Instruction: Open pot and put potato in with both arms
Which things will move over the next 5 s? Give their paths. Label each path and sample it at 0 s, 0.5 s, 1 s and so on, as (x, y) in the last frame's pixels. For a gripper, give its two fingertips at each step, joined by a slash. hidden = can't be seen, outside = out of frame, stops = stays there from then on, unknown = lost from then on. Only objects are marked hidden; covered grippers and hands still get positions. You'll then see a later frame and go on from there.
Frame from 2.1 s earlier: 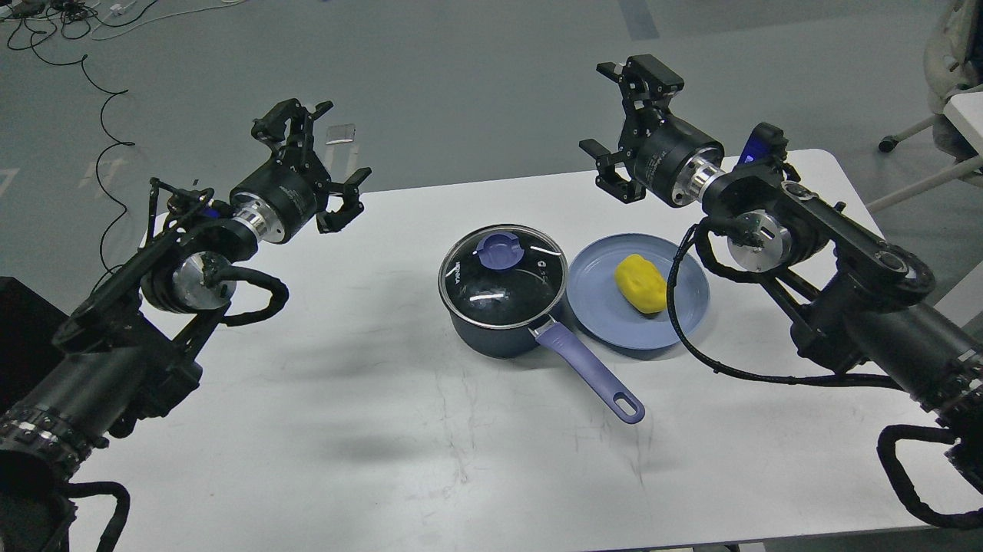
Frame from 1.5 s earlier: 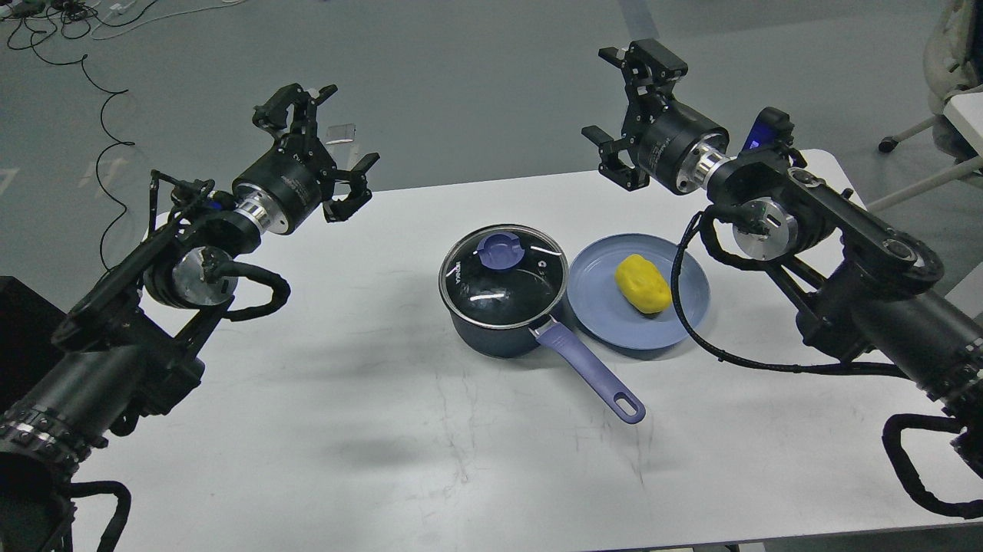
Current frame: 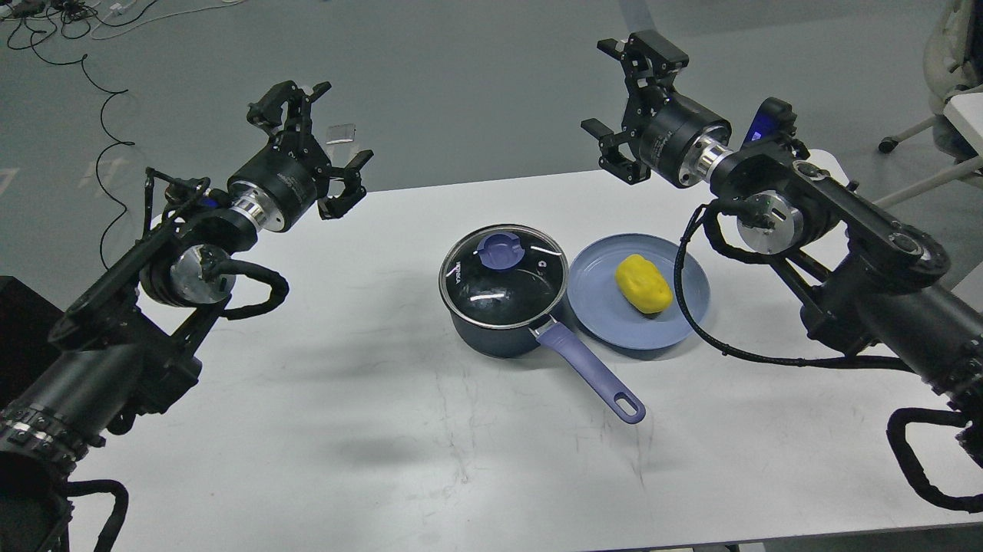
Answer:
robot's left gripper: (325, 82)/(367, 144) (321, 45)/(356, 111) outside/(388, 36) (558, 156)/(505, 130) (563, 229)/(518, 175) (563, 251)/(519, 204) (550, 264)/(506, 219) (538, 265)/(493, 226) (538, 266)/(504, 235) (532, 269)/(508, 247) (537, 270)/(514, 248)
robot's right gripper: (597, 43)/(580, 117) (612, 33)/(595, 108) (689, 44)/(666, 117) (817, 60)/(774, 129) (837, 73)/(793, 140) (836, 81)/(794, 148) (835, 86)/(794, 153) (837, 91)/(796, 157) stops

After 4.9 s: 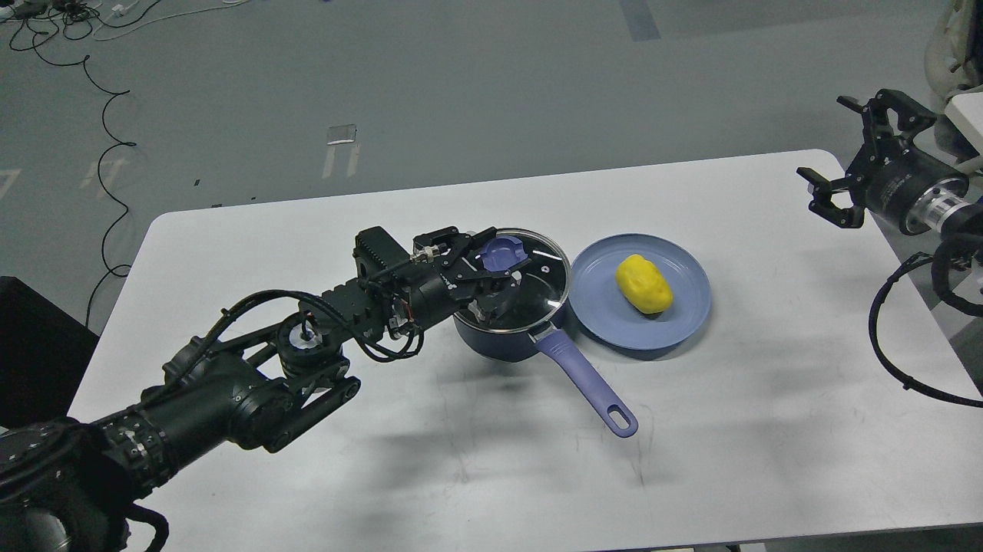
glass lid with blue knob: (507, 281) (502, 253) (402, 242) (332, 305) (337, 322) (348, 326) stops
yellow potato: (644, 284) (644, 284) (644, 284) (644, 284) (644, 284) (644, 284) (644, 284) (643, 283) (640, 282) (633, 279) (575, 258)
robot's left gripper: (535, 272)/(512, 251) (517, 222)/(493, 203) (390, 211)/(364, 193) (345, 290)/(320, 275) (360, 308)/(324, 289) (379, 316)/(333, 290) (281, 48)/(263, 93) (266, 24)/(267, 85) (247, 14)/(249, 76) stops
robot's right gripper: (838, 98)/(798, 164) (837, 89)/(796, 155) (829, 93)/(789, 159) (827, 93)/(788, 159) (825, 97)/(788, 163) (822, 95)/(785, 161) (695, 88)/(721, 133) (652, 251)/(699, 234) (631, 292)/(670, 275) (620, 298)/(645, 287) (617, 275)/(635, 267)

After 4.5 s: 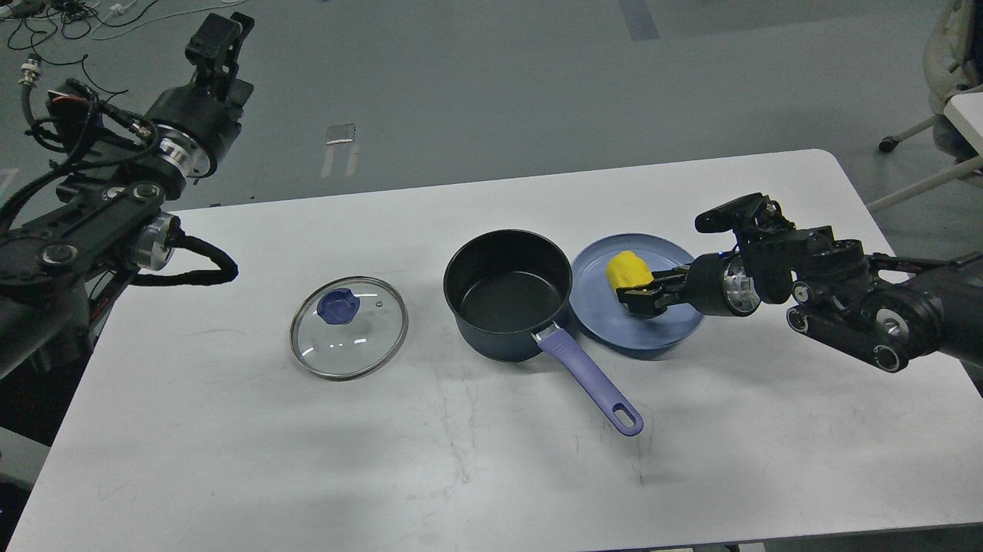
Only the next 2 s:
yellow potato: (633, 279) (569, 256) (505, 233) (484, 257) (485, 293)
robot's left gripper: (248, 15)/(250, 76) (251, 21)/(251, 81) (245, 17)/(246, 78) (226, 4)/(240, 73) (310, 33)/(343, 103)
robot's right gripper: (621, 298)/(643, 288) (611, 265)/(629, 257) (496, 249)/(535, 228) (491, 242)/(535, 222) outside/(553, 62)

